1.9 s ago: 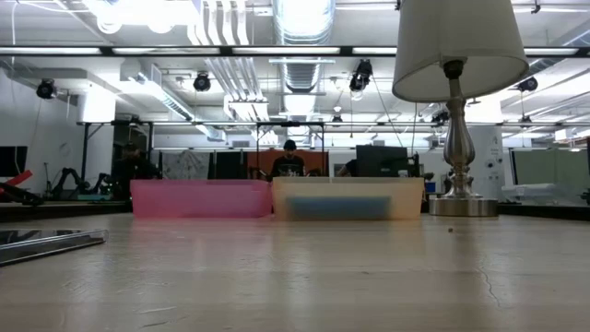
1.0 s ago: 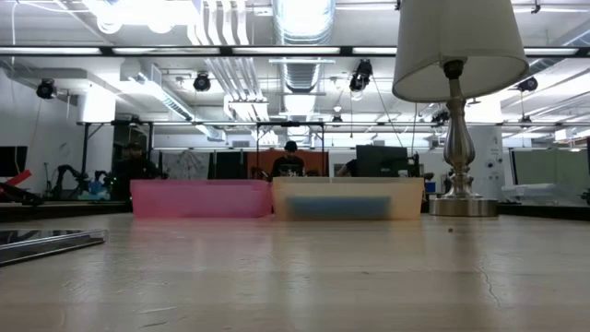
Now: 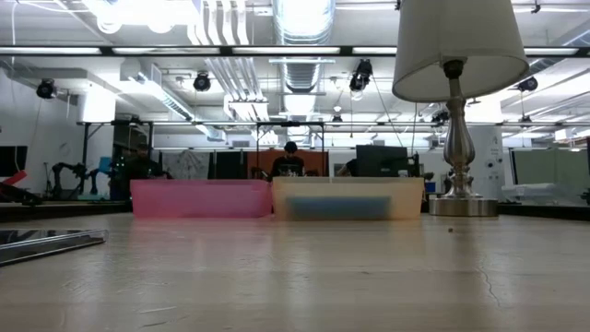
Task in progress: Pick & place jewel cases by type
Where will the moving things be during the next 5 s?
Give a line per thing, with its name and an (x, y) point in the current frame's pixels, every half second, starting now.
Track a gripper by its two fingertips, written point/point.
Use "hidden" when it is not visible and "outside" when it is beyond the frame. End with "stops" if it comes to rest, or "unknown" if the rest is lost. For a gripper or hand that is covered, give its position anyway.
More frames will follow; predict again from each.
clear jewel case with black tray: hidden hidden hidden hidden (236, 41) (234, 97) (227, 132) (220, 161) (214, 180) (211, 186) (216, 185)
robot's left gripper: outside outside outside outside (229, 34)/(229, 32) (226, 94)/(227, 92) (222, 126)/(223, 124) (213, 157)/(213, 156) (209, 178)/(210, 176) (208, 183)/(210, 179) (208, 181)/(215, 165)

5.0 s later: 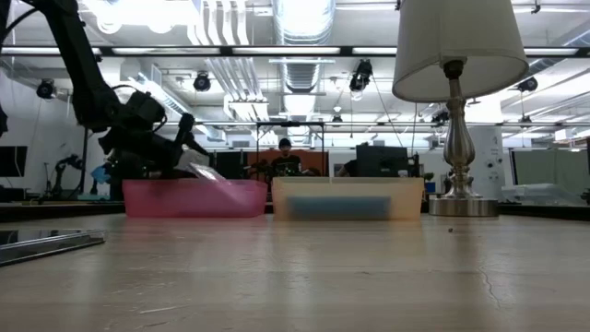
clear jewel case with black tray: (216, 185) (206, 192) (205, 193) (204, 188) (204, 193) (206, 210) stops
robot's left gripper: (208, 181)/(215, 165) (202, 185)/(210, 170) (197, 198)/(208, 184) (206, 190)/(217, 177) (187, 180)/(202, 174) (206, 135)/(220, 130) (188, 61)/(200, 46) (155, 8)/outside (163, 14)/outside (135, 22)/outside (46, 41)/(81, 16)
robot's right gripper: outside outside outside outside outside outside outside outside outside outside outside/(244, 8)

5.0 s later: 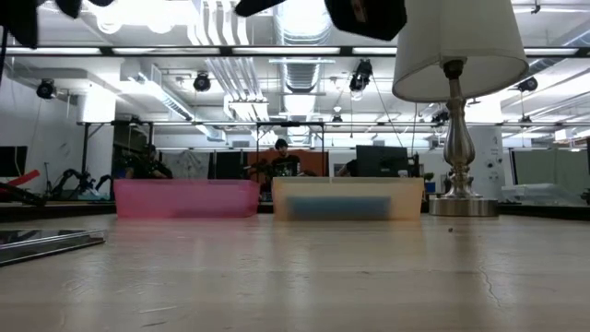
clear jewel case with black tray: (17, 245) (17, 245) (17, 245) (17, 245) (17, 245) (18, 246) (21, 247) (24, 249) (36, 252) (63, 258) (86, 262)
robot's left gripper: (46, 41)/(81, 16) outside outside outside outside outside outside outside outside outside outside
robot's right gripper: outside/(244, 8) outside/(208, 1) outside/(208, 3) outside/(209, 1) outside/(215, 5) outside/(217, 10) outside/(216, 9) outside/(227, 21) (293, 80)/(305, 90) (354, 99)/(371, 109) (359, 96)/(376, 106)

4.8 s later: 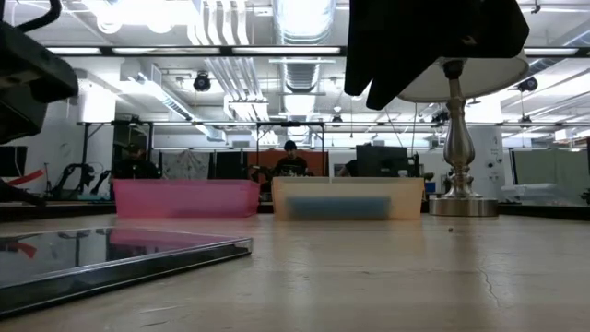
clear jewel case with black tray: (78, 261) (99, 263) (112, 263) (117, 262) (150, 253) (181, 241) stops
robot's left gripper: outside outside outside outside (68, 267)/(68, 267) (198, 245)/(198, 245) (174, 147)/(174, 147) (158, 117)/(158, 117) (133, 111)/(141, 98) (122, 107)/(130, 92) (142, 106)/(151, 93)
robot's right gripper: (359, 96)/(374, 105) (363, 97)/(380, 108) (368, 95)/(385, 106) (369, 95)/(384, 106) (365, 94)/(381, 105) (381, 99)/(399, 109) (384, 86)/(407, 97) (320, 100)/(352, 116) (282, 114)/(329, 137) (287, 116)/(333, 139) (271, 124)/(333, 164)

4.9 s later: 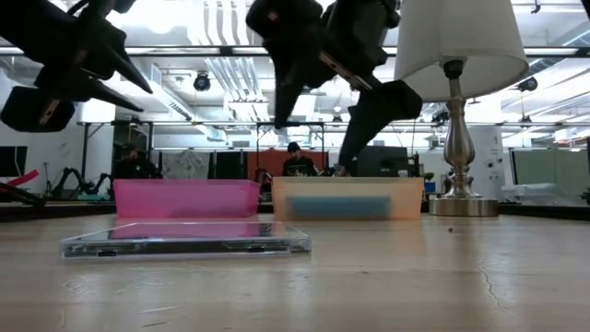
clear jewel case with black tray: (185, 241) (185, 241) (185, 241) (185, 241) (184, 241) (184, 241) (187, 241) (189, 241) (185, 233) (181, 218) (172, 206)
robot's left gripper: (135, 106)/(143, 93) (132, 118)/(142, 105) (70, 181)/(72, 180) (54, 226)/(54, 226) (61, 251)/(61, 251) (61, 255)/(61, 255) (83, 245)/(83, 245) (97, 246)/(97, 246) (96, 249)/(96, 249) (89, 251)/(90, 251) (91, 251)/(91, 251)
robot's right gripper: (284, 131)/(344, 163) (277, 135)/(335, 189) (264, 120)/(319, 182) (271, 131)/(327, 191) (273, 139)/(329, 197) (263, 158)/(323, 217) (261, 168)/(322, 226) (231, 180)/(297, 240) (215, 158)/(280, 221) (200, 120)/(265, 183) (195, 106)/(262, 173)

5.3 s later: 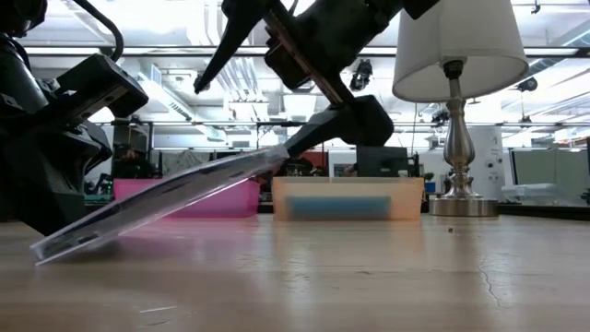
clear jewel case with black tray: (163, 202) (169, 192) (175, 182) (178, 177) (179, 174) (174, 175) (173, 177) (173, 180) (184, 168) (204, 148) (233, 118)
robot's left gripper: (91, 251)/(91, 251) (91, 251)/(91, 251) (94, 250)/(94, 250) (95, 251)/(95, 251) (101, 249)/(101, 249) (100, 249)/(100, 249) (86, 257)/(86, 257) (80, 261)/(80, 261) (79, 261)/(79, 261) (59, 244)/(65, 240) (58, 193)/(73, 179)
robot's right gripper: (193, 95)/(263, 166) (184, 59)/(247, 132) (175, 44)/(228, 115) (173, 62)/(220, 129) (143, 74)/(200, 151) (152, 97)/(206, 161) (172, 124)/(212, 167) (197, 151)/(227, 178) (207, 160)/(221, 172) (215, 145)/(222, 152) (253, 80)/(259, 86)

